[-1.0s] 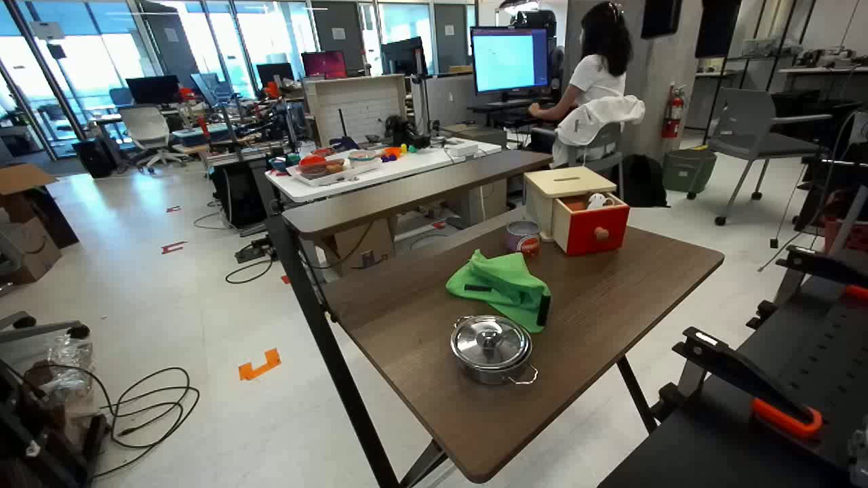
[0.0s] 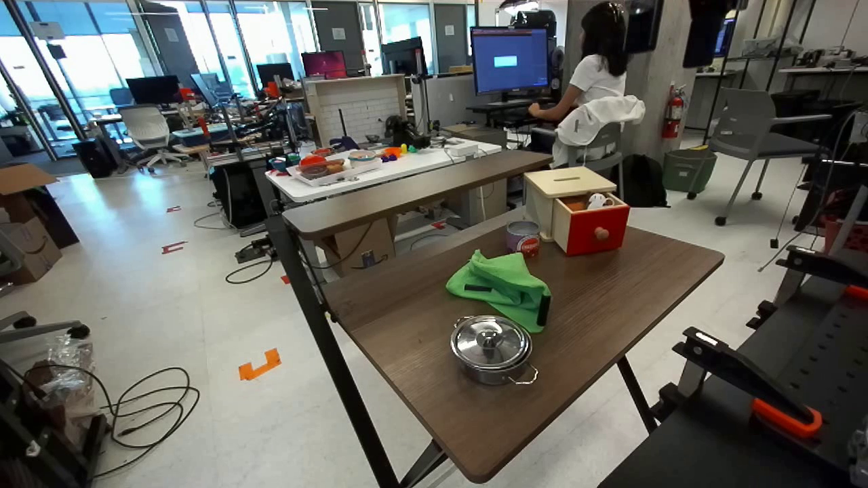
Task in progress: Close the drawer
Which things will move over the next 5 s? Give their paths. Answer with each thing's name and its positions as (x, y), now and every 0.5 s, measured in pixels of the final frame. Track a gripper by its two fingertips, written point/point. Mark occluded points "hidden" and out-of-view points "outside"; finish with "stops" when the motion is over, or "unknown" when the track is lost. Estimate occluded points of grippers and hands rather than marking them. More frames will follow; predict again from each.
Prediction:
red wooden drawer: (591, 225) (591, 225) (591, 225) (591, 225) (591, 225) (591, 225) (591, 225) (589, 224) (585, 220) (580, 215) (575, 210)
gripper: (696, 65)/(643, 54) (645, 83)/(588, 83) (637, 104)/(582, 108) (642, 143)/(590, 151) (656, 176)/(605, 185) (655, 200)/(606, 211) (642, 215)/(596, 225) (625, 217)/(582, 226) (620, 211)/(577, 219) (612, 205)/(570, 212) (605, 201)/(563, 206)

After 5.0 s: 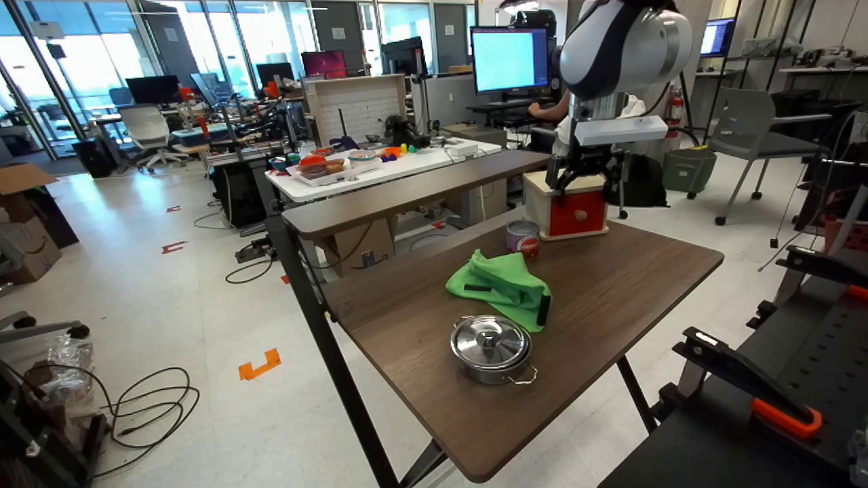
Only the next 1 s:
gripper: (605, 201)/(563, 206) (613, 203)/(571, 210) (626, 203)/(583, 214)

